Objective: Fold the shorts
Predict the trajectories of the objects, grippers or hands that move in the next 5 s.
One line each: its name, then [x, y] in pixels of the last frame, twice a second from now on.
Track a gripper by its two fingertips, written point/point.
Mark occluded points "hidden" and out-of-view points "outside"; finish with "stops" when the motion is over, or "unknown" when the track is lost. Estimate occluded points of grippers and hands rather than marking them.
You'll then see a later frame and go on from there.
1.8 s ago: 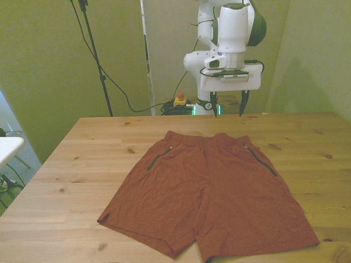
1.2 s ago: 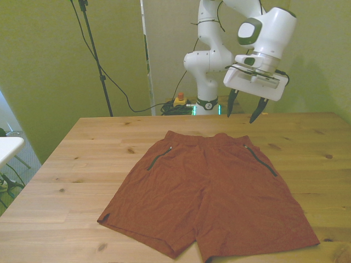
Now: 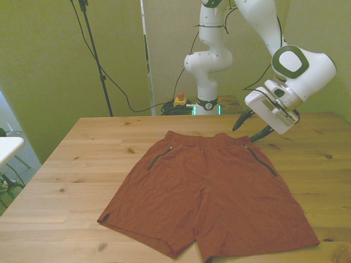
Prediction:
rust-orange shorts: [209, 198] [209, 198] [209, 198] [208, 198] [210, 197] [212, 193] [214, 187] [213, 185] [211, 183] [206, 179] [199, 176]
gripper: [235, 129]/[249, 141] [232, 130]/[246, 141] [234, 133]/[244, 141] [237, 138]/[242, 141] [243, 139]/[243, 139] [244, 135]/[244, 135] [246, 132]/[246, 132] [243, 125]/[243, 125] [224, 111]/[224, 111] [206, 103]/[206, 103] [188, 101]/[188, 101]

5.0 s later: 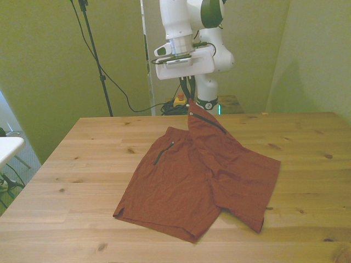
rust-orange shorts: [199, 176] [190, 178] stops
gripper: [188, 101]/[188, 101] [169, 118]/[169, 118] [161, 122]/[166, 122] [161, 114]/[175, 113] [202, 99]/[223, 104] [228, 113]/[242, 126] [241, 134]/[255, 144] [237, 139]/[254, 147] [225, 142]/[244, 149] [248, 139]/[266, 142] [236, 145]/[254, 148]

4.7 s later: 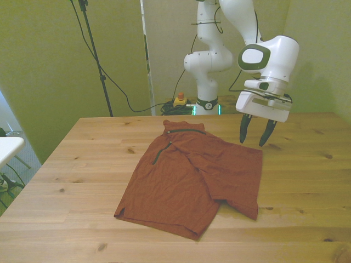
rust-orange shorts: [190, 178] [190, 178] [190, 178] [190, 178] [189, 178] [189, 179] [186, 180] [182, 182] [177, 183] [170, 181] [162, 177]
gripper: [242, 141]/[260, 144] [232, 147]/[251, 150] [230, 152]/[249, 155] [234, 157]/[253, 160] [240, 159]/[250, 161] [244, 161]/[246, 161] [243, 157]/[243, 157] [230, 147]/[230, 147] [194, 144]/[194, 144] [144, 130]/[144, 130] [124, 131]/[124, 131]

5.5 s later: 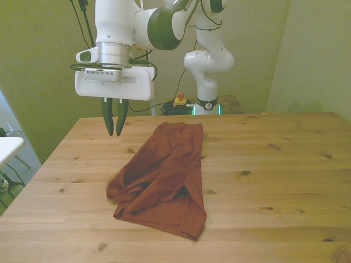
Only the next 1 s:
gripper: [114, 134]/[116, 134] [119, 127]/[130, 128] [203, 109]/[225, 110]

